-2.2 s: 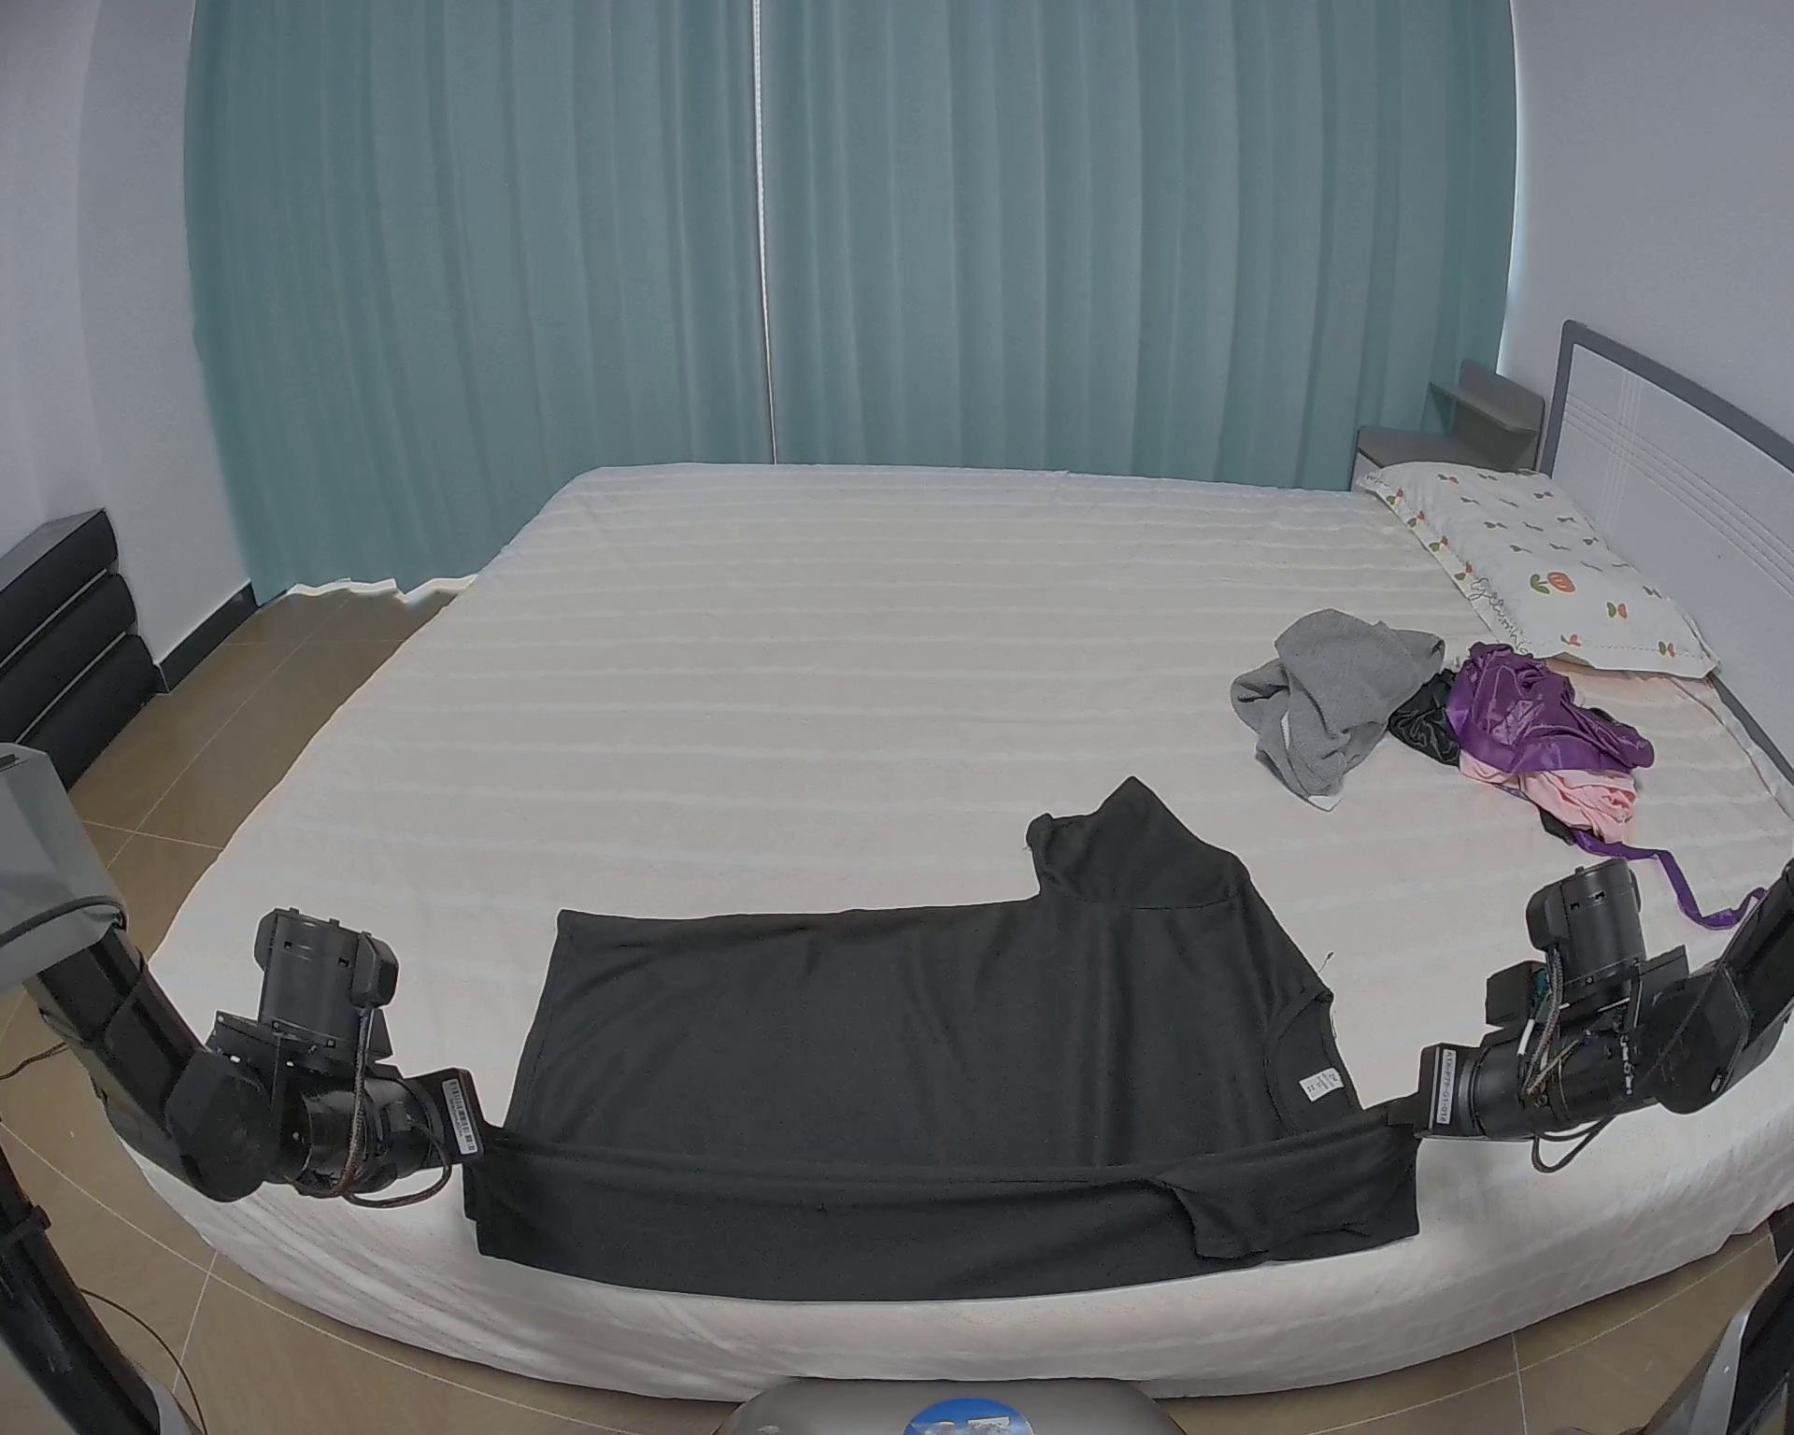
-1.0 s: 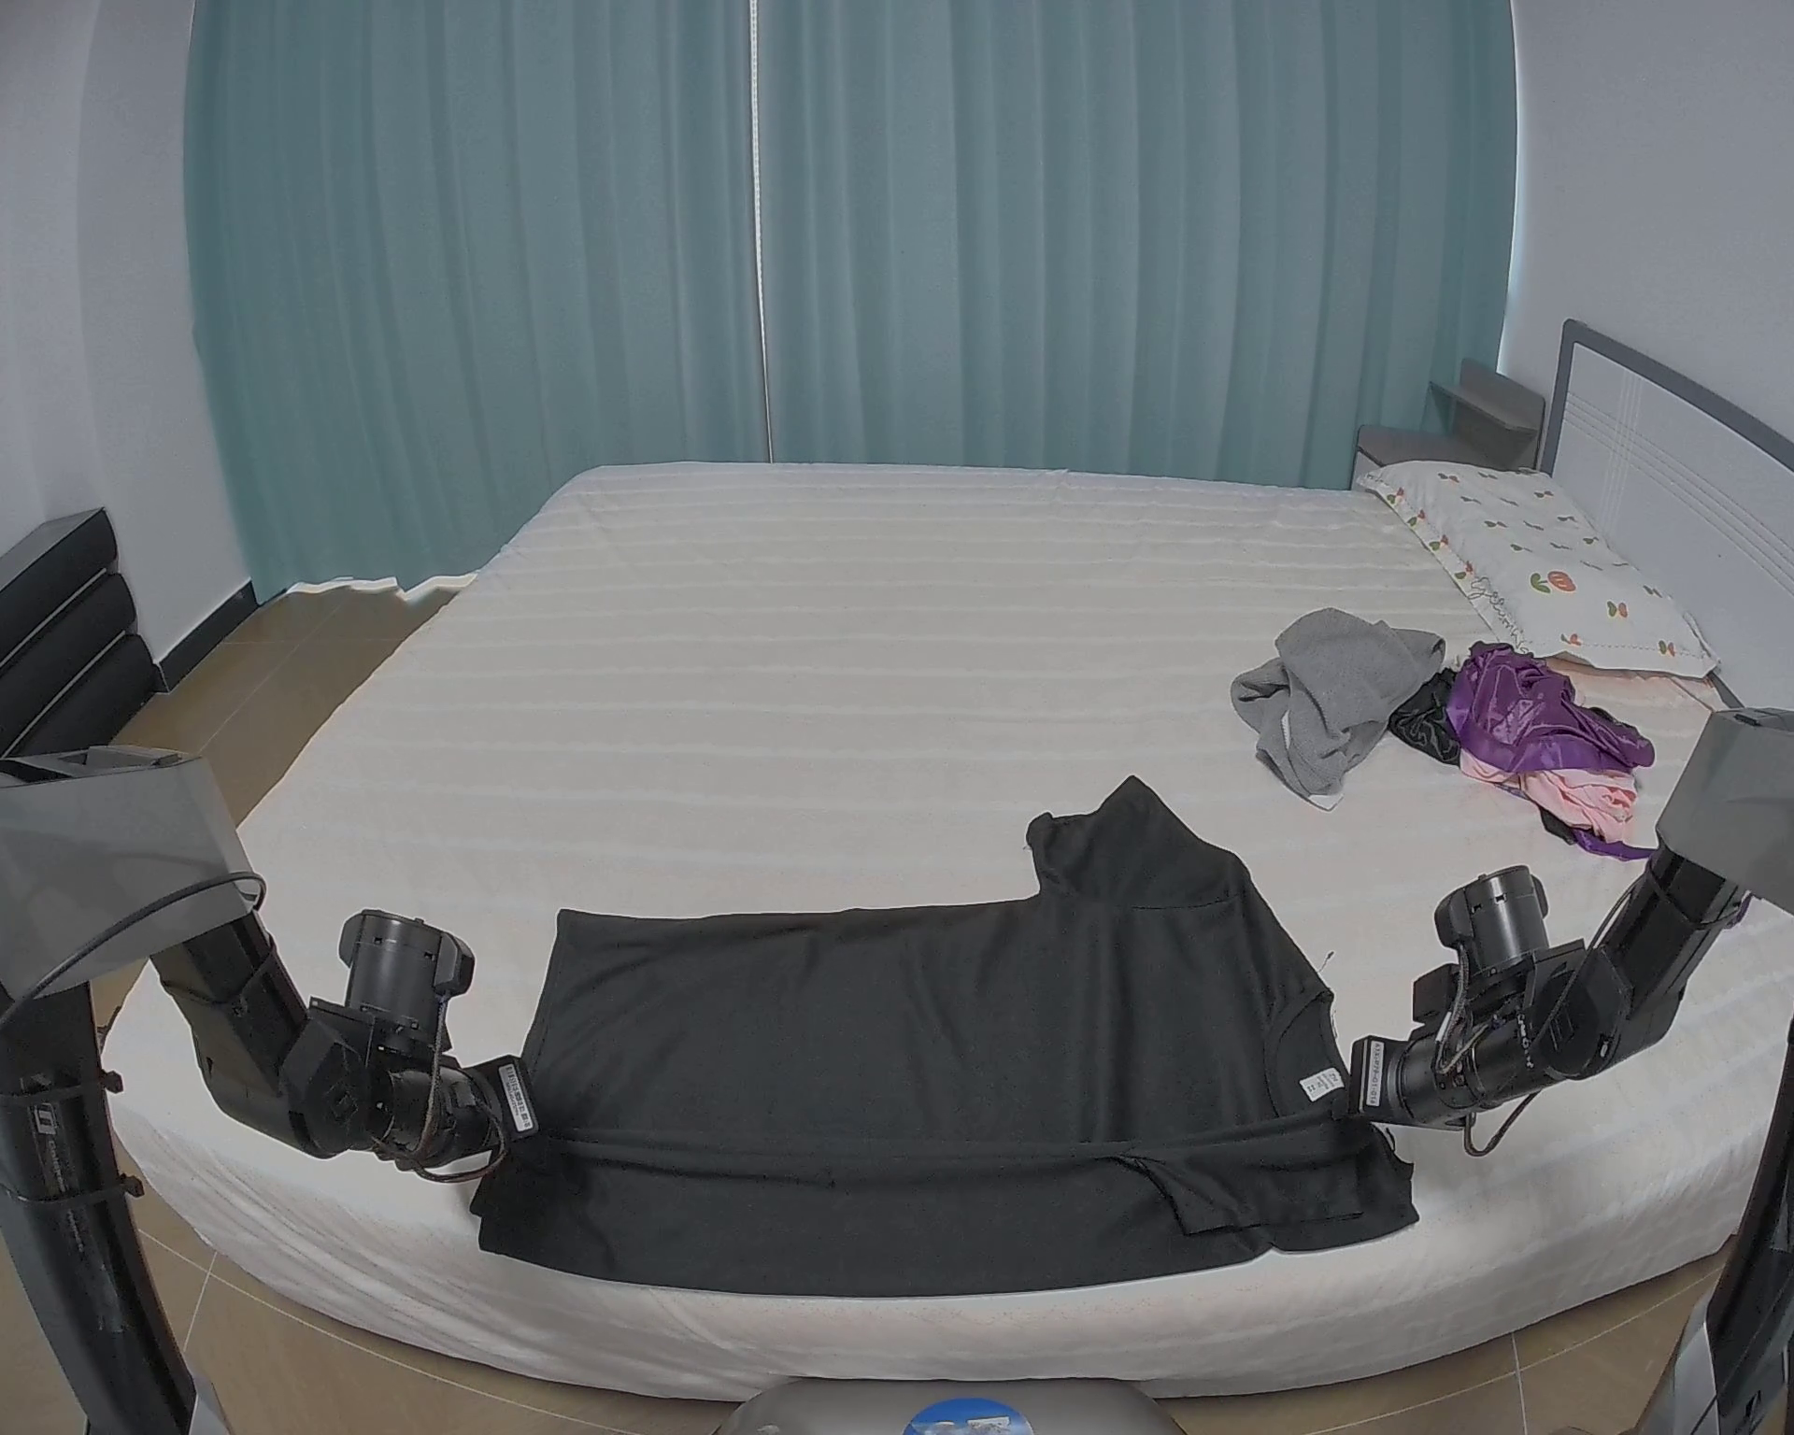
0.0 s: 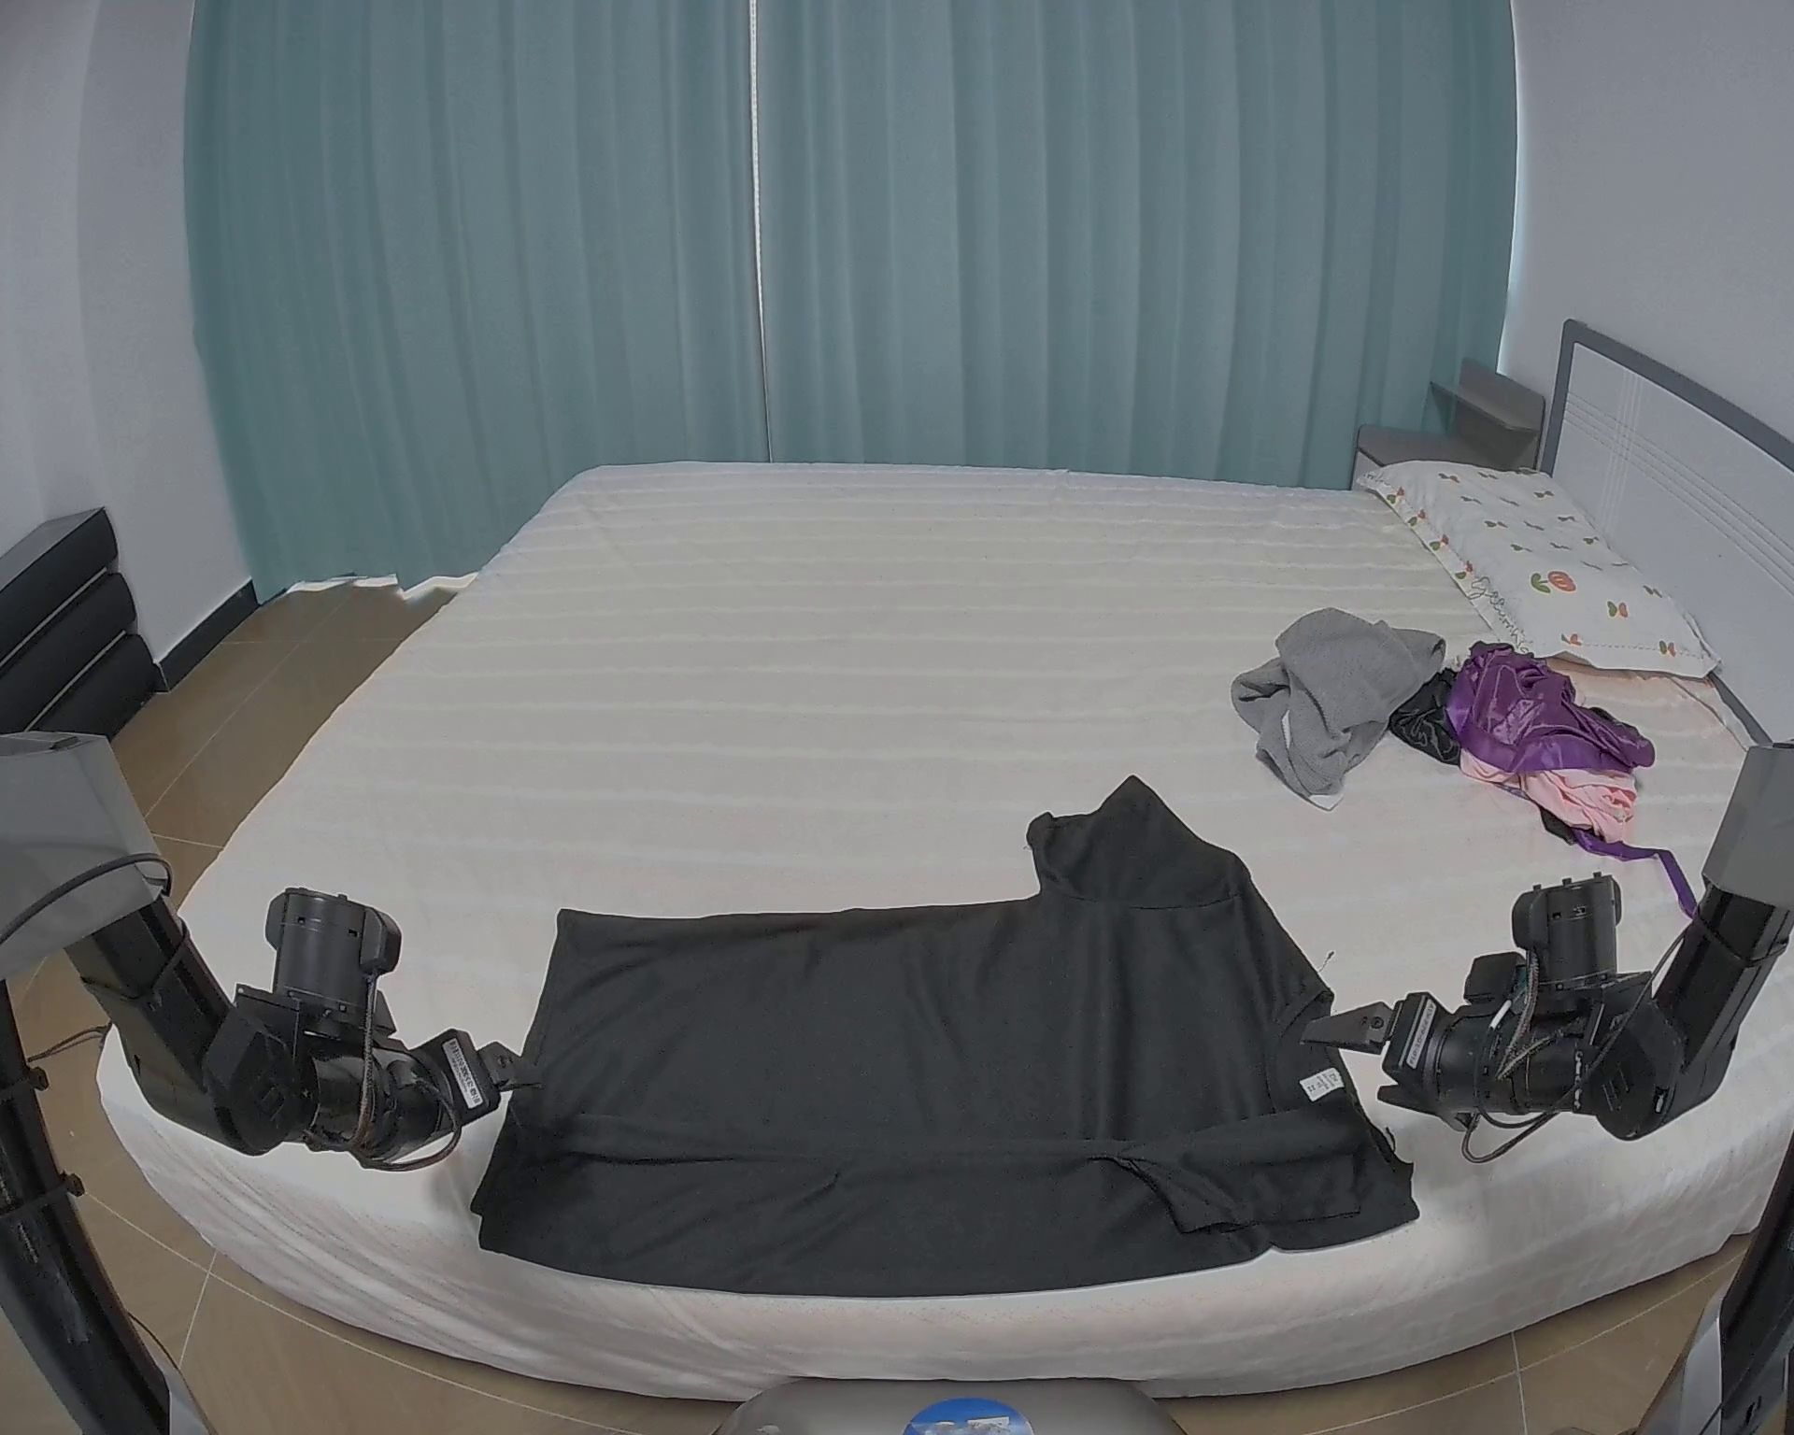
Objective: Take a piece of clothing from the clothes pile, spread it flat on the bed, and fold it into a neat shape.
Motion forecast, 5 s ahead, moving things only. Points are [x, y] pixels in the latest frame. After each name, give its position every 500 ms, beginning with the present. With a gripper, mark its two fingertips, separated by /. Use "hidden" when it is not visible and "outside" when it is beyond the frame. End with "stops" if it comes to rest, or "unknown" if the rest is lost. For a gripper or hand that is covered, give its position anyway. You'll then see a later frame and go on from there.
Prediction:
black T-shirt: [956, 1076] [918, 1086] [888, 1099] [886, 1121] stops
robot's left gripper: [431, 1133]/[534, 1082] [439, 1125]/[542, 1070] [438, 1090]/[531, 1020] [448, 1177]/[559, 1130] [459, 1194]/[570, 1151] [419, 1122]/[501, 1048] [414, 1114]/[510, 1080] [421, 1146]/[520, 1123] [460, 1150]/[466, 1149] [446, 1157]/[452, 1155] [445, 1160]/[451, 1159]
robot's right gripper: [1308, 1039]/[1382, 1095] [1302, 1080]/[1368, 1142] [1294, 1098]/[1361, 1158] [1288, 1107]/[1356, 1165] [1282, 1116]/[1353, 1172] [1279, 1121]/[1350, 1175] [1275, 1113]/[1346, 1166] [1273, 1128]/[1344, 1177] [1271, 1122]/[1342, 1169] [1219, 1120]/[1297, 1148] [1227, 1138]/[1306, 1151]

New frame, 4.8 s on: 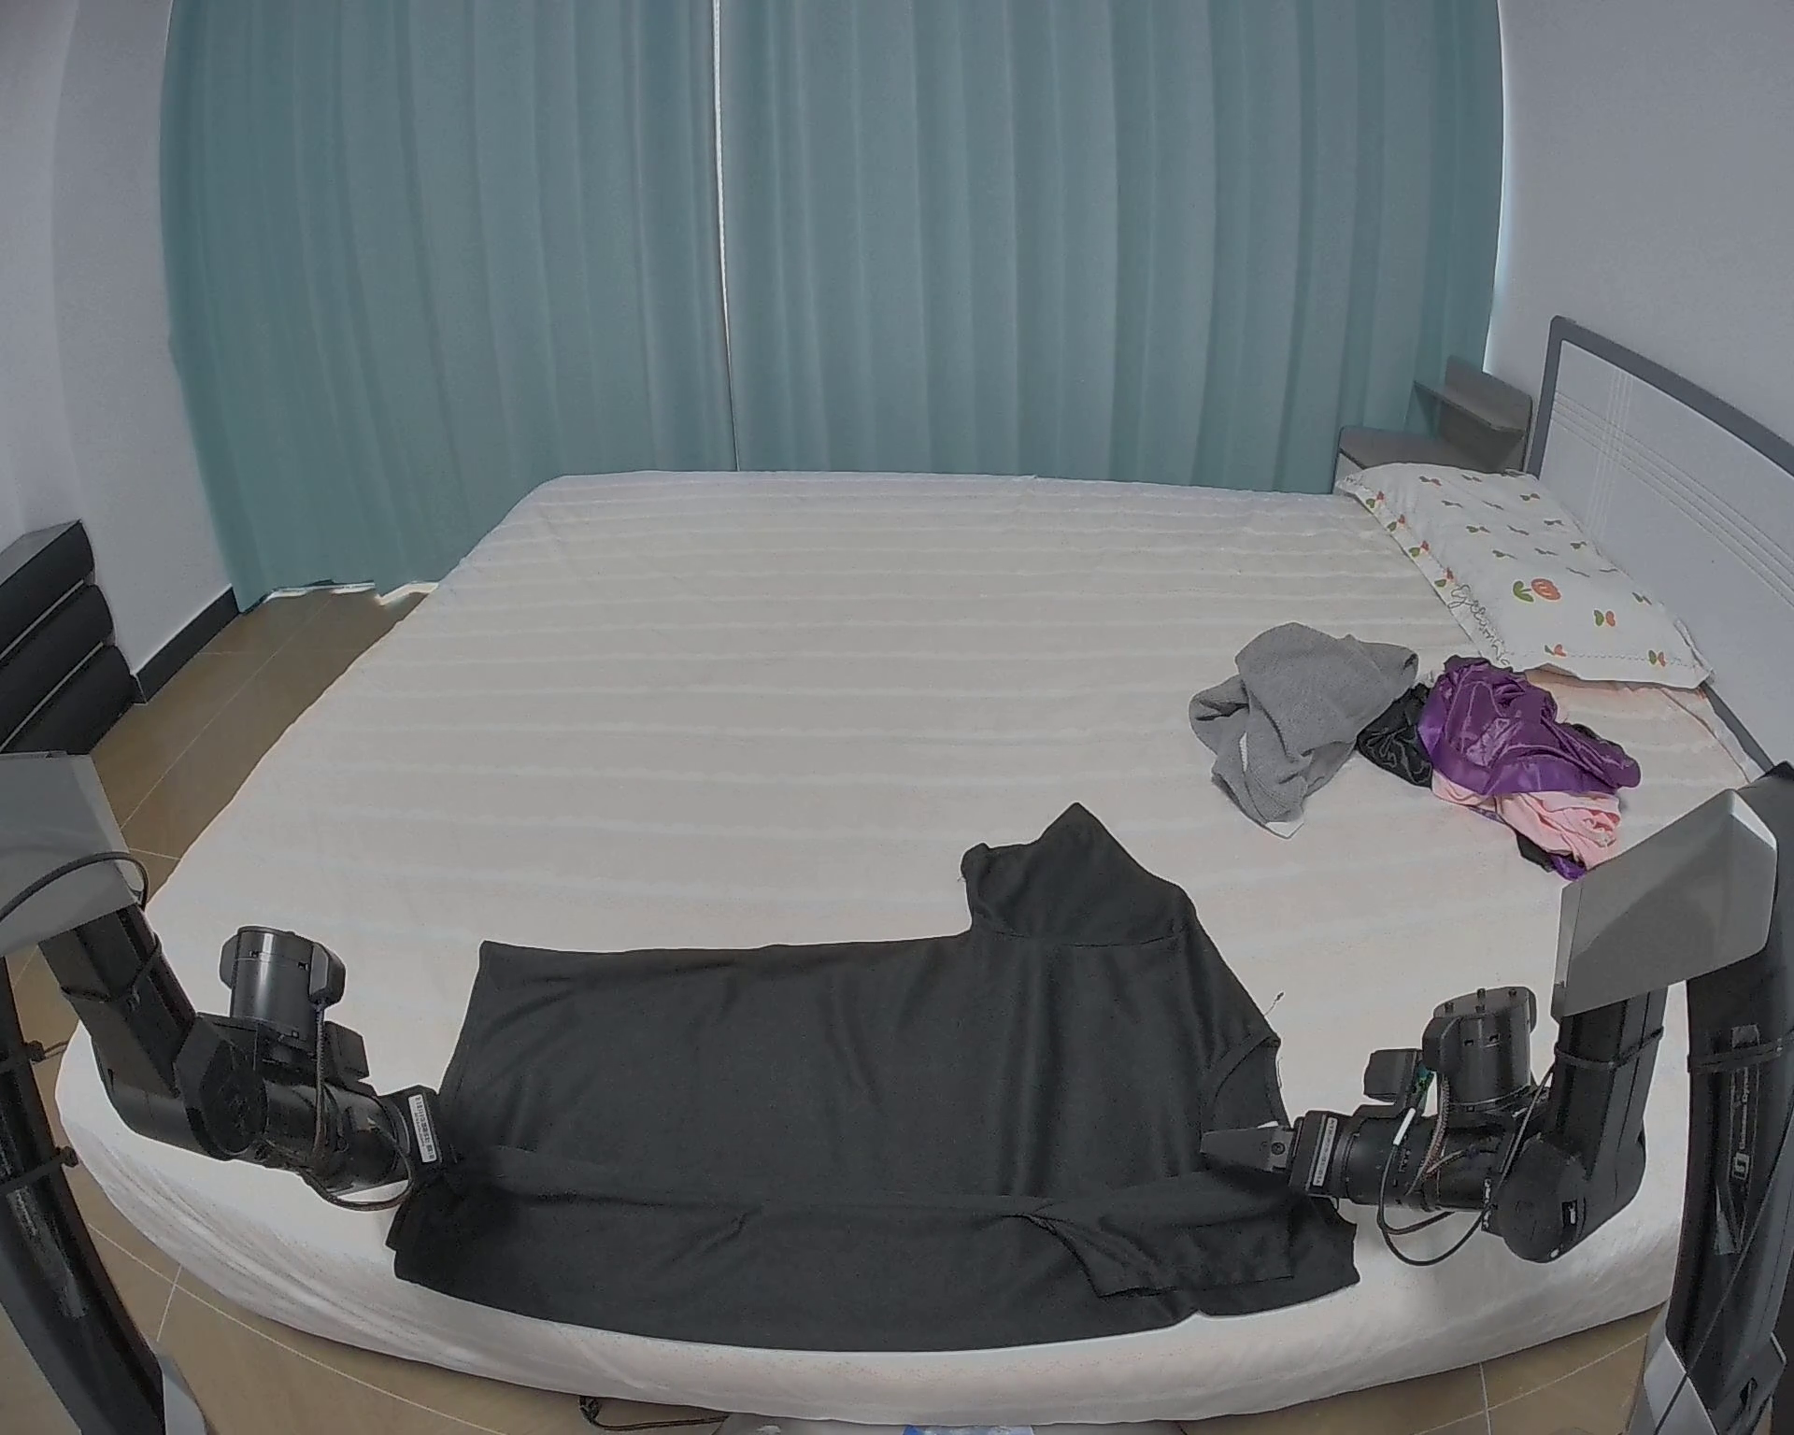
robot's right gripper: [1209, 1140]/[1290, 1156] [1240, 1186]/[1317, 1183] [1243, 1188]/[1319, 1185] [1243, 1173]/[1317, 1170] [1191, 1199]/[1263, 1194] [1200, 1192]/[1269, 1192] [1171, 1230]/[1251, 1227] [1177, 1160]/[1263, 1171] [1226, 1111]/[1304, 1136] [1222, 1143]/[1288, 1155] [1270, 1145]/[1275, 1146]

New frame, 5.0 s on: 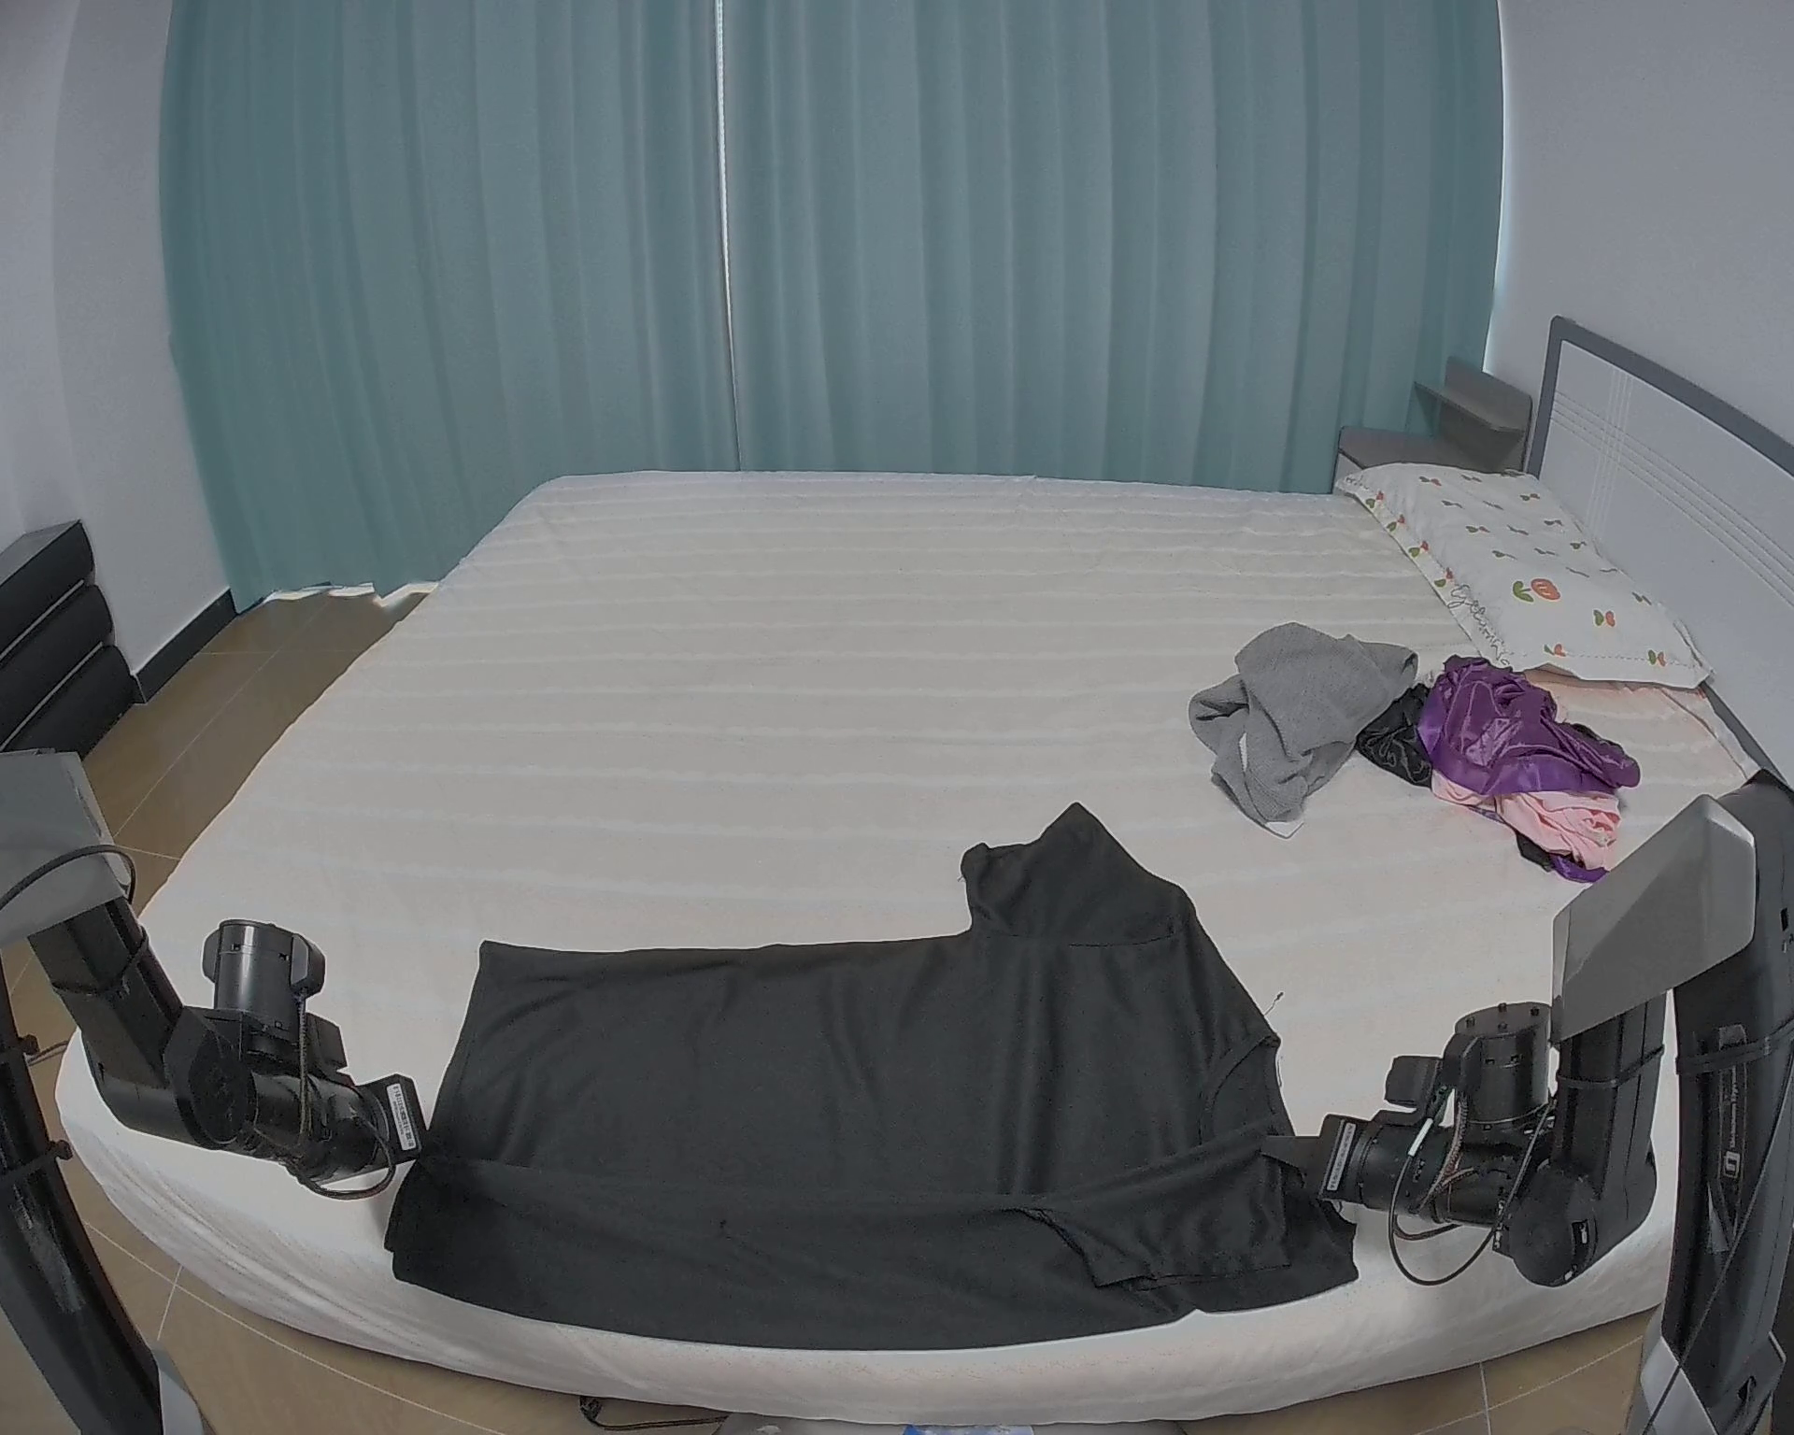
black T-shirt: [886, 1121] [886, 1115] [886, 1114] [886, 1113] [886, 1113] [886, 1113] [886, 1113] [891, 1114] [917, 1119] stops
robot's left gripper: [418, 1148]/[424, 1146] [397, 1147]/[403, 1146] [377, 1151]/[383, 1151] [389, 1135]/[395, 1134] [438, 1140]/[444, 1138] [421, 1167]/[480, 1150] [379, 1140]/[478, 1104] [369, 1126]/[468, 1087] [375, 1129]/[472, 1087] [414, 1058]/[509, 1004] [485, 972]/[573, 920]
robot's right gripper: [1270, 1145]/[1275, 1146] [1285, 1119]/[1289, 1120] [1299, 1116]/[1304, 1117] [1290, 1115]/[1295, 1116] [1274, 1108]/[1278, 1109] [1243, 1130]/[1271, 1137] [1230, 1105]/[1302, 1146] [1243, 1091]/[1310, 1140] [1257, 1069]/[1322, 1121] [1277, 1051]/[1340, 1105] [1280, 1052]/[1334, 1119]

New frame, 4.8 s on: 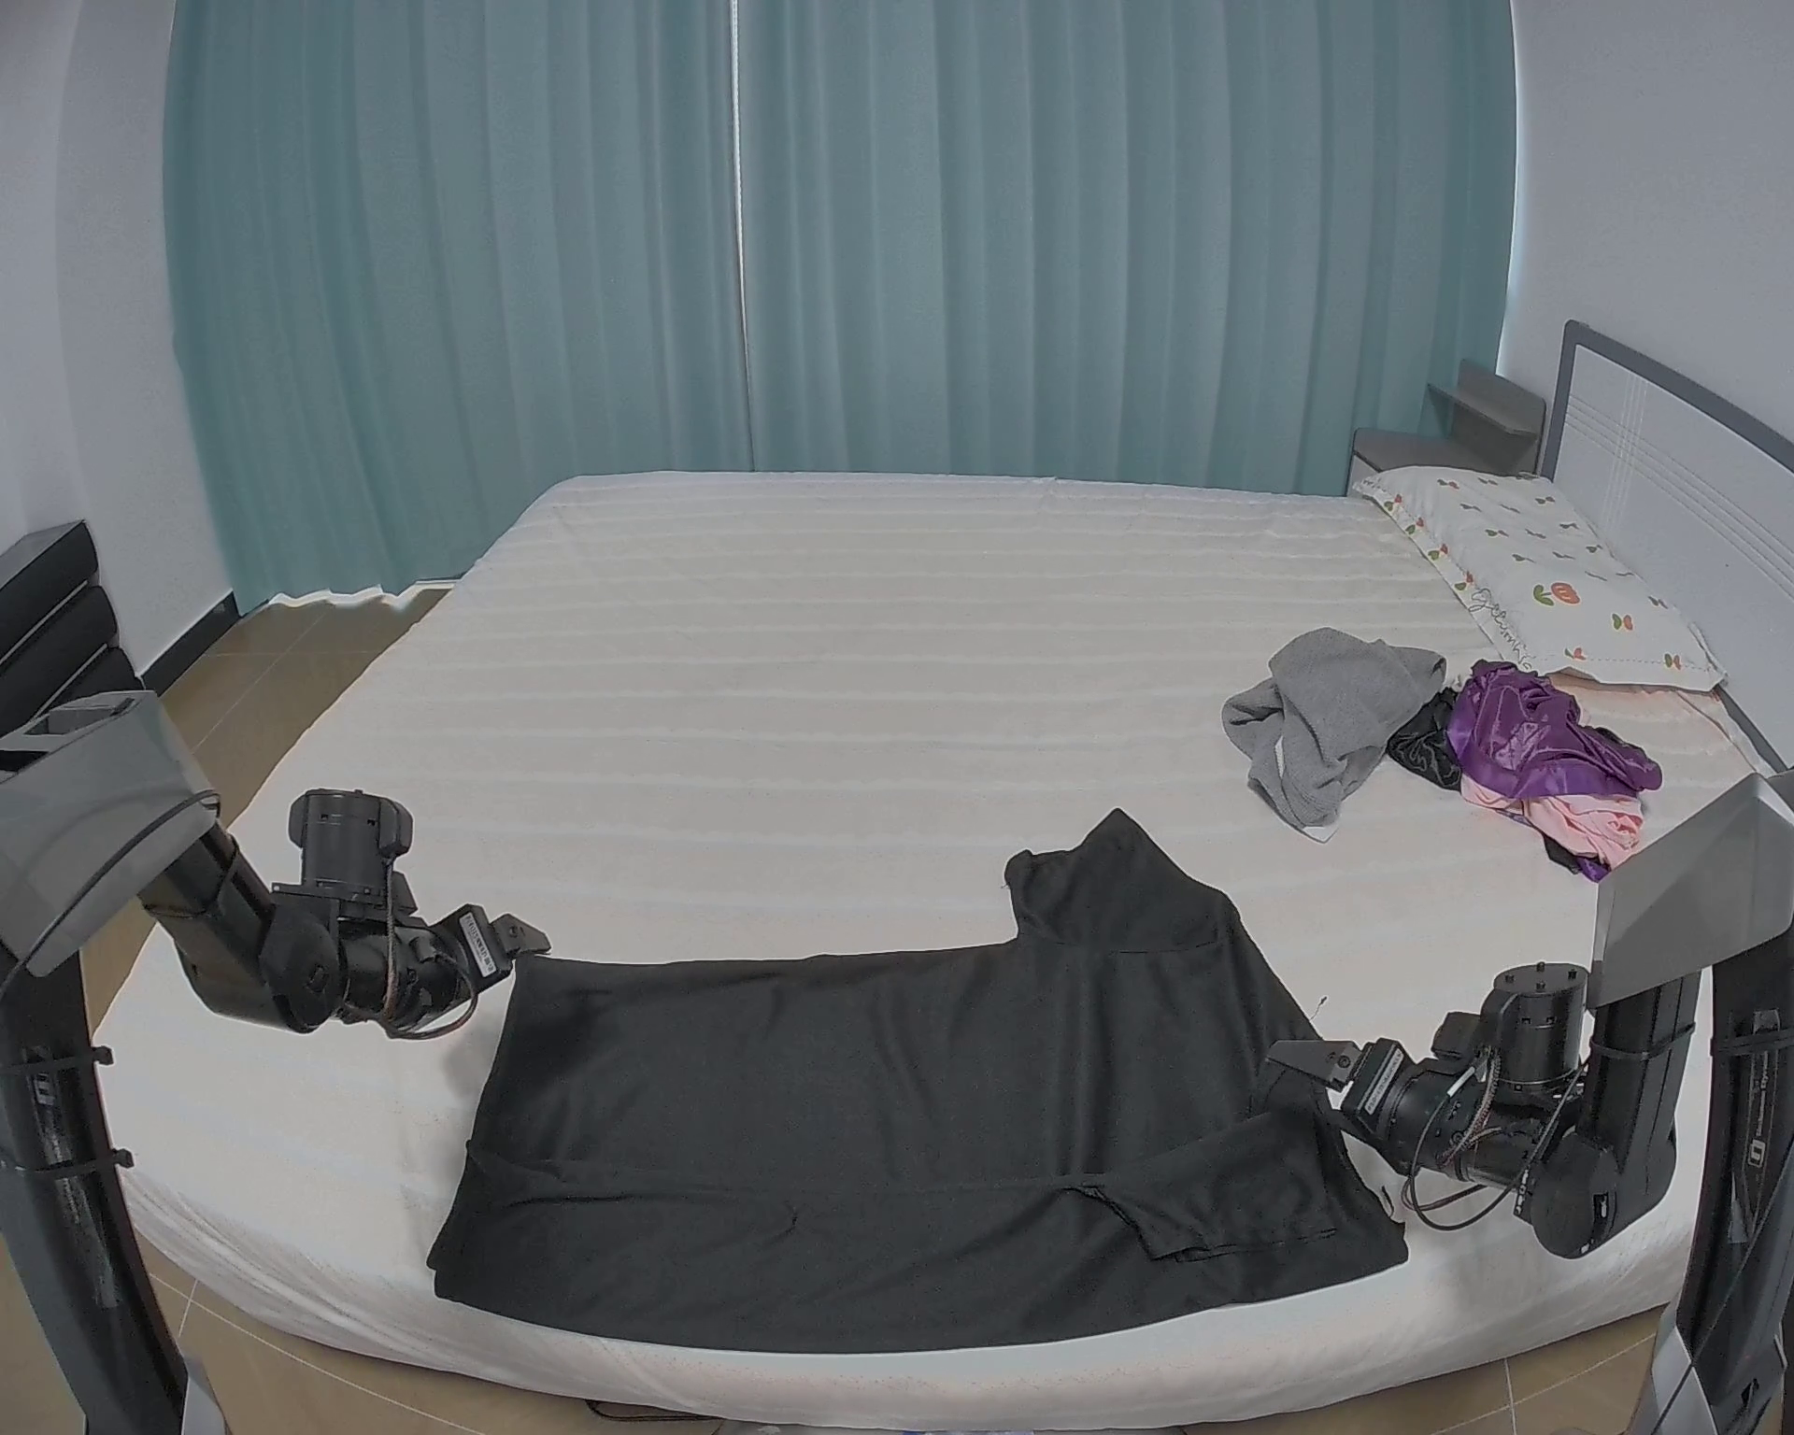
robot's left gripper: [450, 1002]/[542, 948] [517, 960]/[601, 907] [532, 980]/[589, 942] [529, 949]/[534, 945] [526, 938]/[531, 934] [519, 949]/[524, 945] [520, 959]/[525, 954] [522, 962]/[527, 958] [510, 944]/[515, 939] [491, 914]/[496, 910] [491, 924]/[496, 920]
robot's right gripper: [1278, 1052]/[1337, 1115] [1273, 1061]/[1329, 1127] [1269, 1067]/[1326, 1133] [1268, 1063]/[1328, 1123] [1241, 986]/[1317, 1024] [1191, 866]/[1274, 908] [1153, 867]/[1239, 904] [1191, 898]/[1195, 900] [1207, 875]/[1212, 878] [1233, 828]/[1237, 832] [1241, 850]/[1245, 853]

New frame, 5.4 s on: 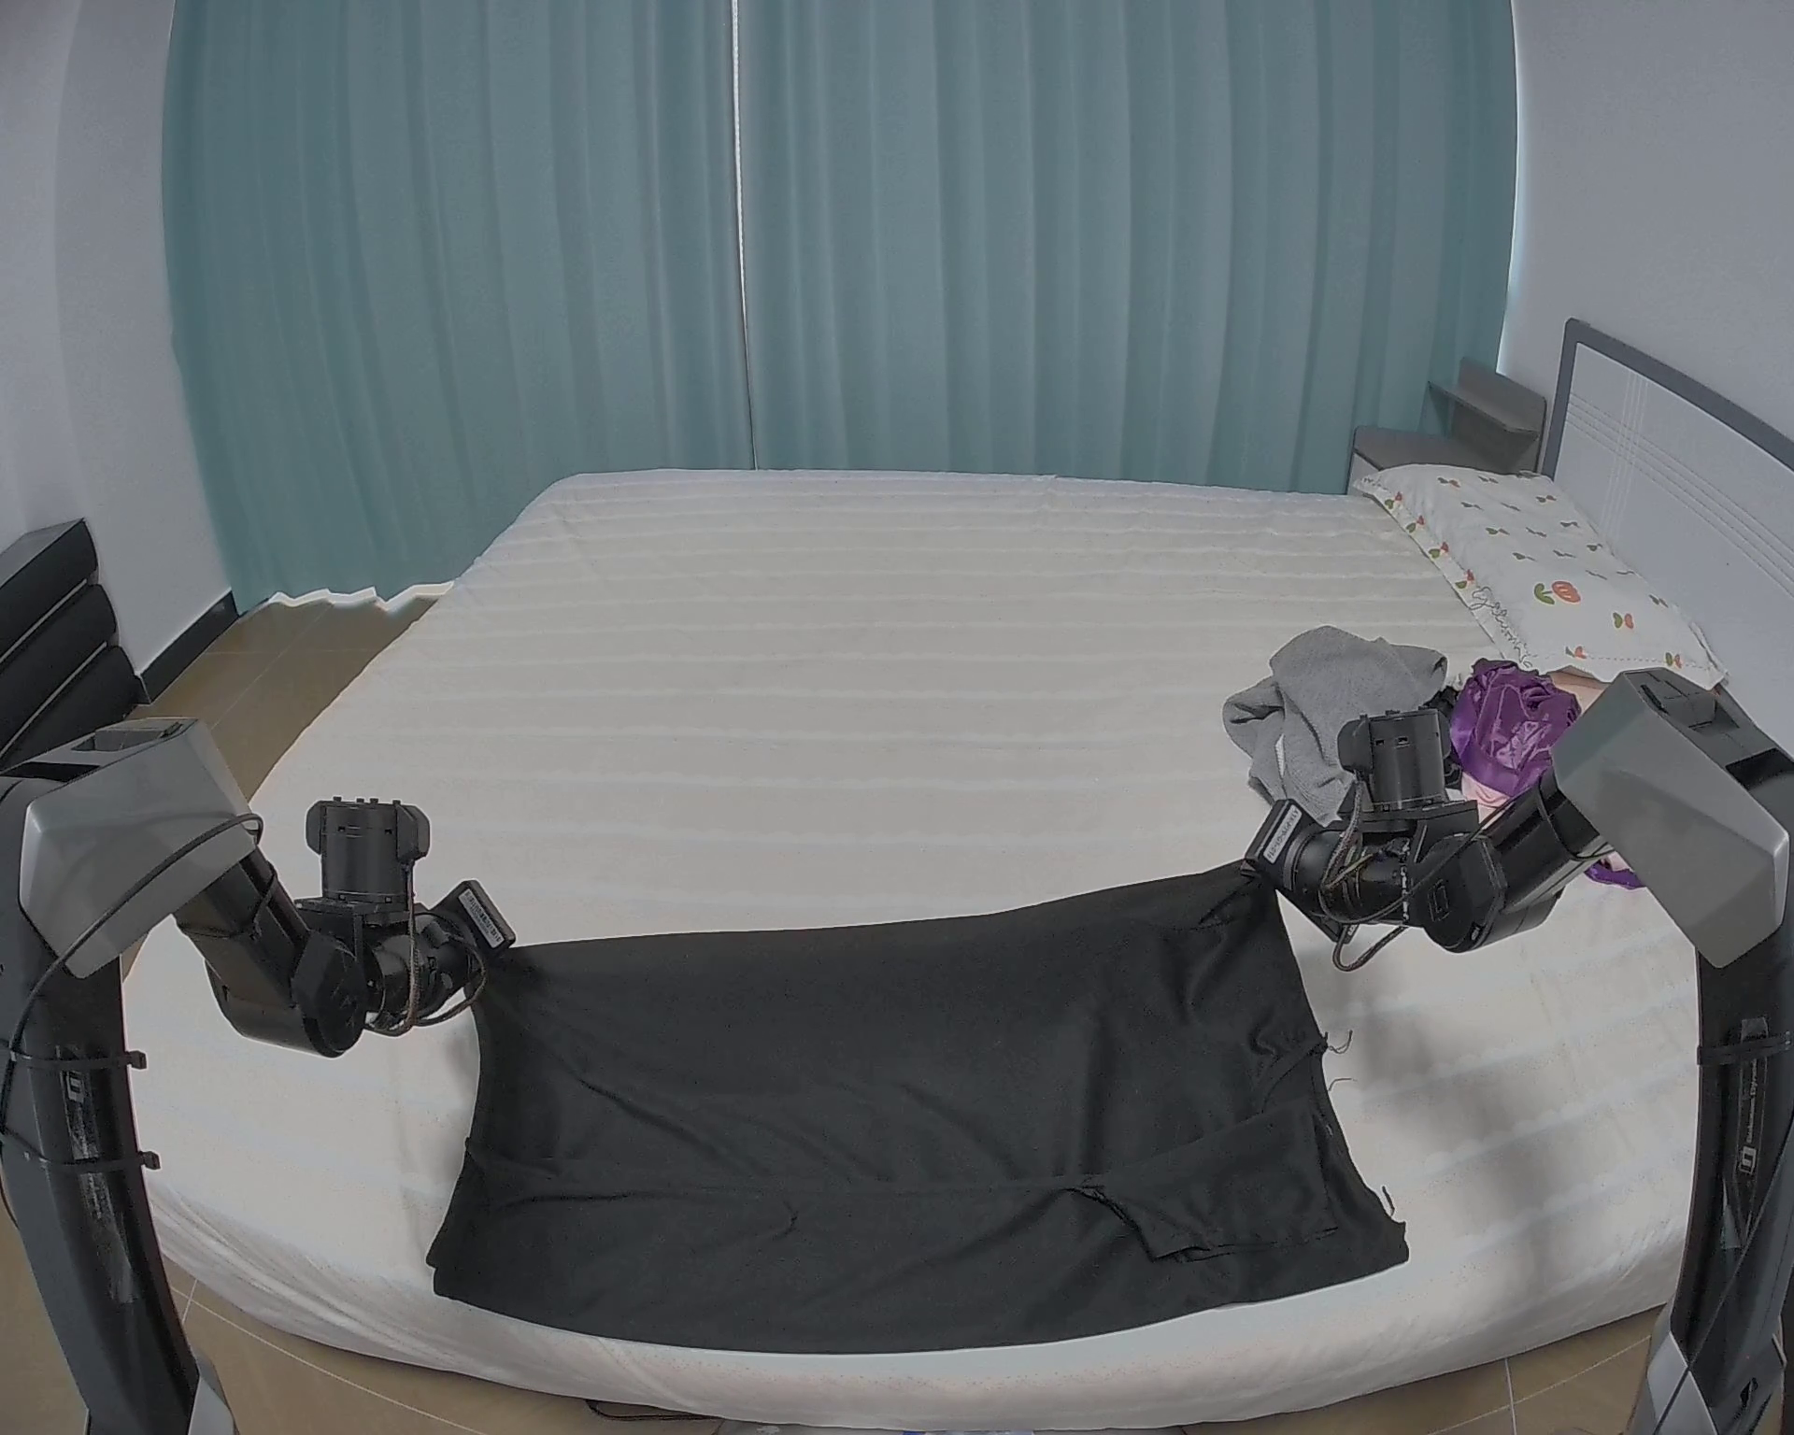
black T-shirt: [917, 1115] [921, 1150] [925, 1179] stops
robot's left gripper: [484, 945]/[489, 941] [472, 989]/[478, 985] [463, 1079]/[469, 1075] [464, 1145]/[487, 1133] [425, 1111]/[515, 1053] [473, 1081]/[516, 1055] [478, 1075]/[483, 1071] [481, 1087]/[485, 1084] [479, 1077]/[483, 1073] [457, 1079]/[506, 1040] [429, 1093]/[511, 1026]
robot's right gripper: [1255, 868]/[1259, 872] [1274, 930]/[1279, 934] [1295, 1018]/[1300, 1021] [1292, 1096]/[1298, 1098] [1267, 1003]/[1350, 1050] [1258, 989]/[1334, 1041] [1256, 1018]/[1333, 1067] [1301, 1041]/[1306, 1044] [1321, 1038]/[1325, 1040] [1305, 1036]/[1333, 1054] [1299, 1010]/[1368, 1078]

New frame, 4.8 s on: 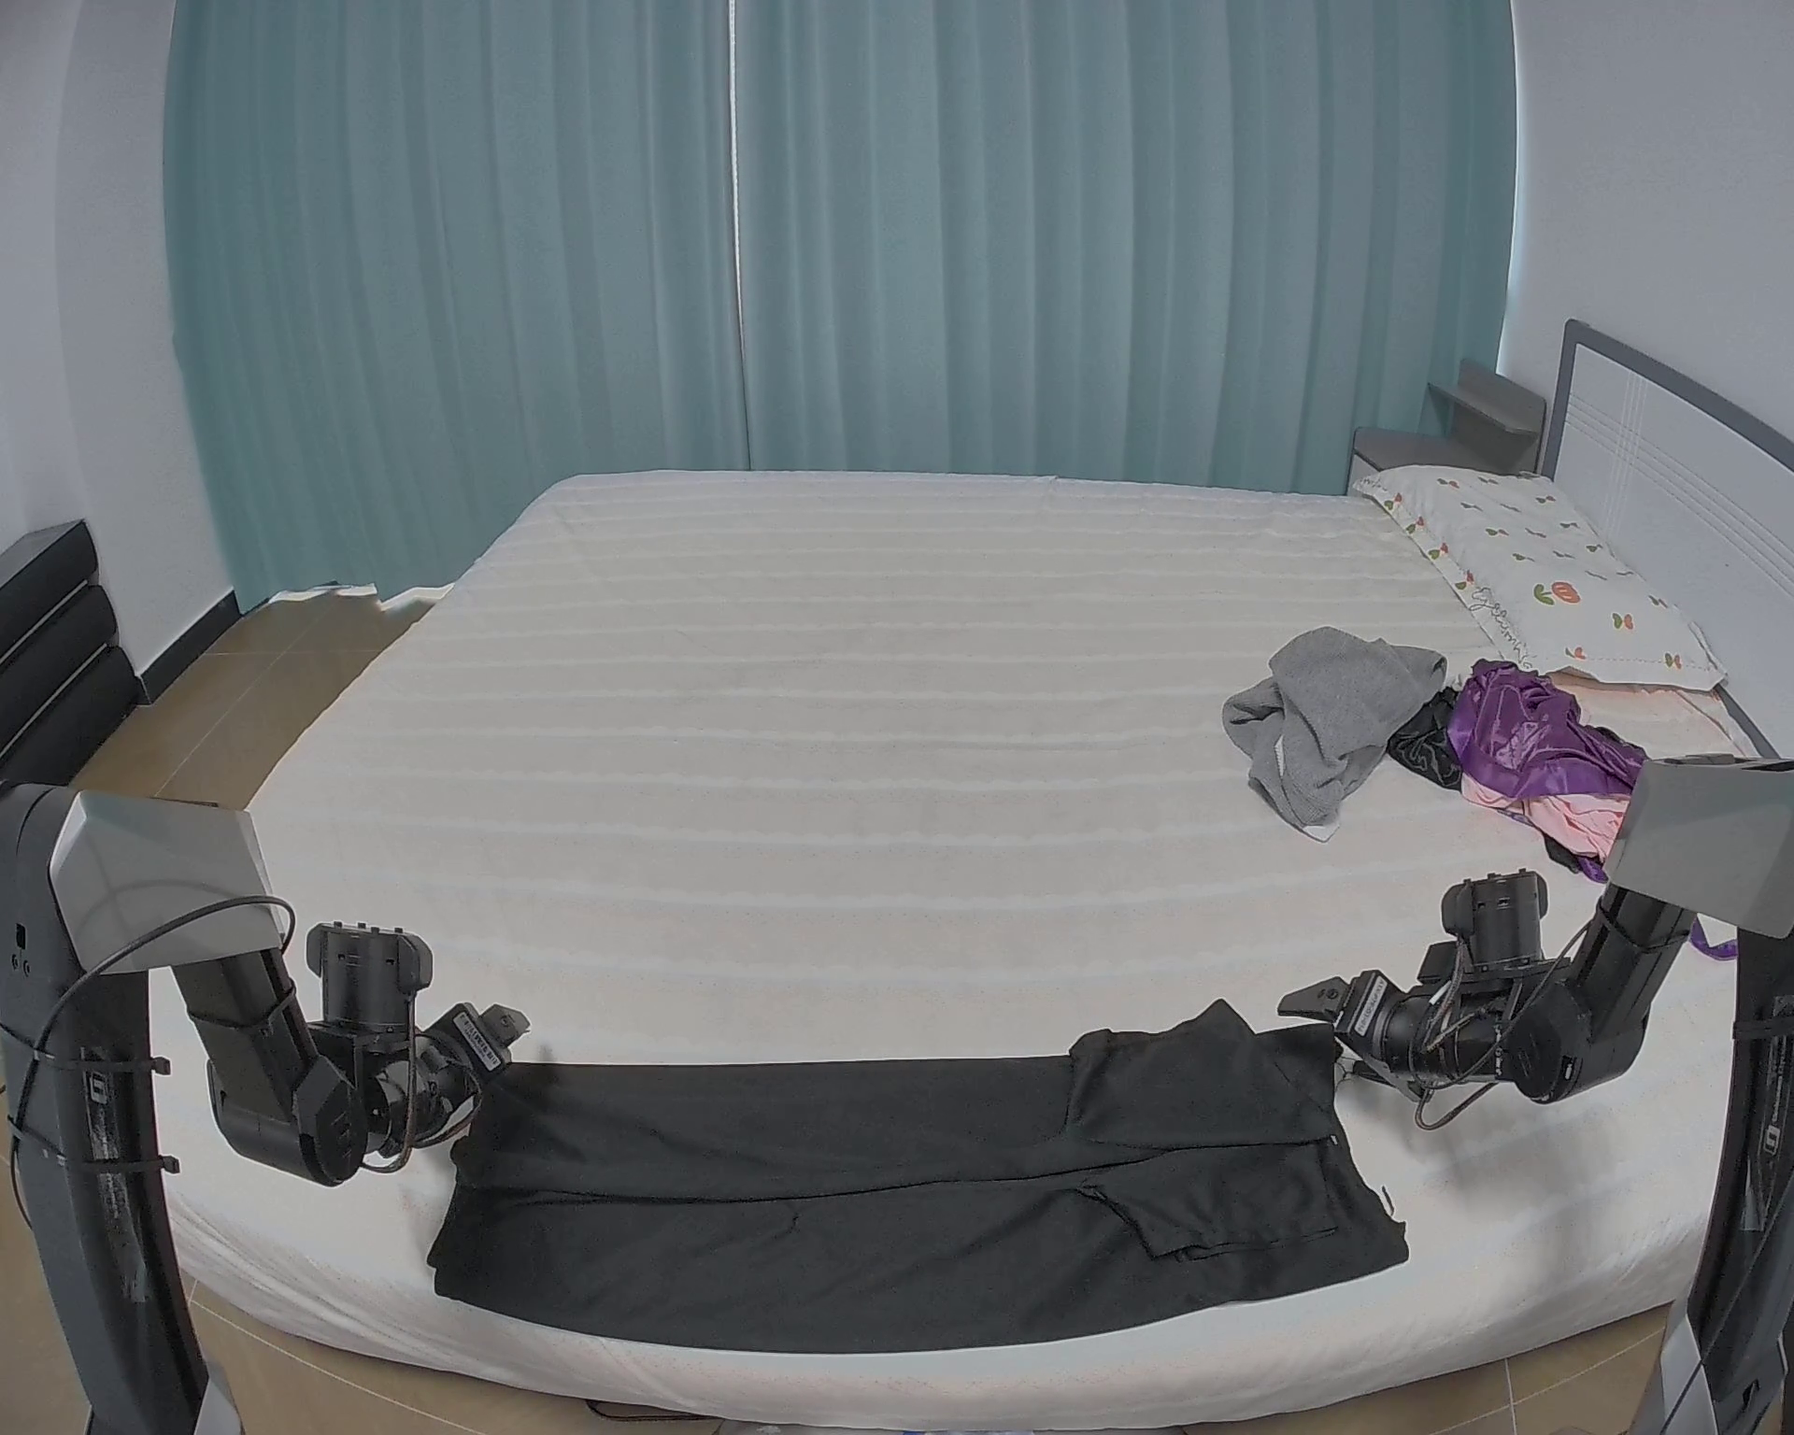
black T-shirt: [928, 1186] [928, 1186] [925, 1157] [925, 1146] stops
robot's left gripper: [437, 1092]/[519, 1026] [425, 1095]/[508, 1026] [429, 1138]/[511, 1067] [453, 1151]/[542, 1082] [488, 1110]/[502, 1099] [477, 1087]/[482, 1082] [477, 1085]/[482, 1080] [475, 1070]/[480, 1065] [471, 935]/[476, 930] [456, 997]/[461, 992] [472, 1086]/[477, 1082]
robot's right gripper: [1288, 1008]/[1360, 1068] [1314, 1013]/[1379, 1088] [1299, 1024]/[1360, 1100] [1291, 1046]/[1354, 1118] [1292, 1032]/[1355, 1106] [1265, 1040]/[1348, 1107] [1246, 1039]/[1326, 1101] [1280, 1056]/[1284, 1060] [1275, 913]/[1279, 917] [1294, 974]/[1299, 978] [1291, 1062]/[1298, 1067]

